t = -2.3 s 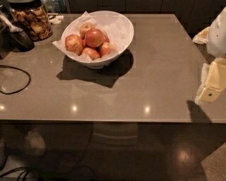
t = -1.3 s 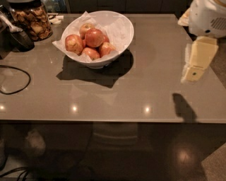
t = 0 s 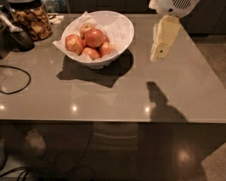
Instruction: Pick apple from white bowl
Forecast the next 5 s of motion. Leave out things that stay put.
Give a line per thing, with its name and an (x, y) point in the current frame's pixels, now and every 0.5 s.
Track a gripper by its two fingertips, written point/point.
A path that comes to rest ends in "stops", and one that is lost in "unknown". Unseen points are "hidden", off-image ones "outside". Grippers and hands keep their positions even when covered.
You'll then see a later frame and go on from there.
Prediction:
robot gripper: (156, 61)/(150, 7) (147, 57)/(143, 5) (134, 51)/(133, 2) (122, 45)/(123, 0) (114, 41)/(117, 0) (106, 38)/(111, 0) (99, 39)/(107, 1) (97, 40)/(105, 6) (96, 41)/(104, 9) (95, 43)/(103, 12) (95, 46)/(101, 15)

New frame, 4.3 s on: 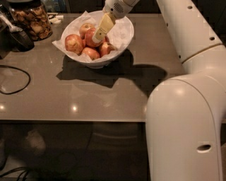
robot gripper: (96, 42)/(103, 11) (95, 45)/(102, 14) (94, 48)/(100, 18) (94, 50)/(100, 20) (95, 51)/(100, 21) (96, 52)/(101, 22) (97, 52)/(102, 22) (95, 51)/(100, 23) (94, 51)/(98, 25) (93, 51)/(97, 26) (93, 51)/(96, 27)

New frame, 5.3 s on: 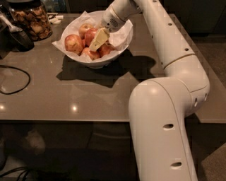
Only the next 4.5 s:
red apple: (94, 37) (94, 37) (94, 37) (92, 33) (90, 29) (87, 26) (82, 25) (75, 23) (66, 16) (61, 11)
robot gripper: (92, 50)/(96, 27) (91, 48)/(95, 29) (91, 48)/(95, 29) (89, 44)/(93, 25) (87, 41)/(90, 21) (83, 38)/(88, 18) (78, 38)/(83, 16) (71, 37)/(77, 14) (63, 31)/(69, 7) (58, 27)/(64, 2)

